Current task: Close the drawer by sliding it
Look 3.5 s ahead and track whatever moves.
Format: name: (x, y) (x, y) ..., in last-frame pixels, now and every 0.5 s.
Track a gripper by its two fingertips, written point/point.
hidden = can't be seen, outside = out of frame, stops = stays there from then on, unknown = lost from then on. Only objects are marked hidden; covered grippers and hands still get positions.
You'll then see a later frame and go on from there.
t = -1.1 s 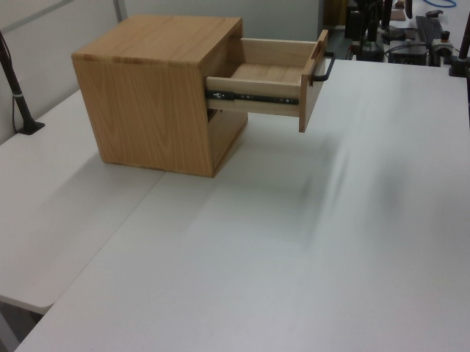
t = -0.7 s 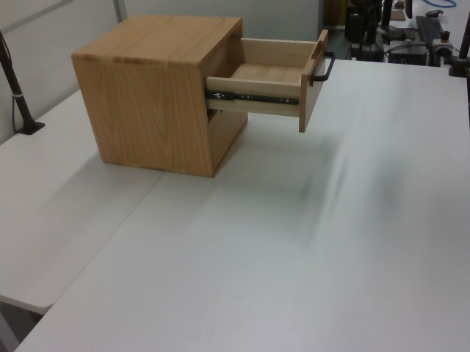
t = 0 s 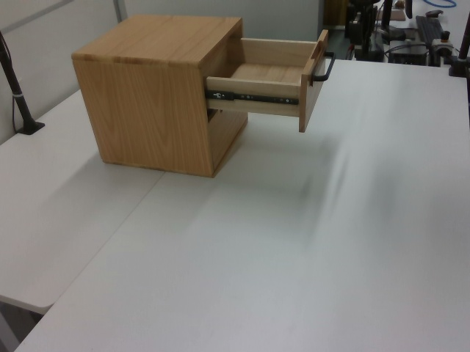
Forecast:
wooden drawer with black handle: (270, 79) (268, 79) (261, 78) (229, 75) (204, 73) (188, 72) stops
gripper: (363, 53)/(359, 58) (352, 63)/(350, 65) (328, 70)/(327, 71) (291, 68)/(289, 69) (254, 67)/(253, 68) (238, 69)/(237, 70) (250, 57)/(248, 58) (319, 52)/(313, 56)

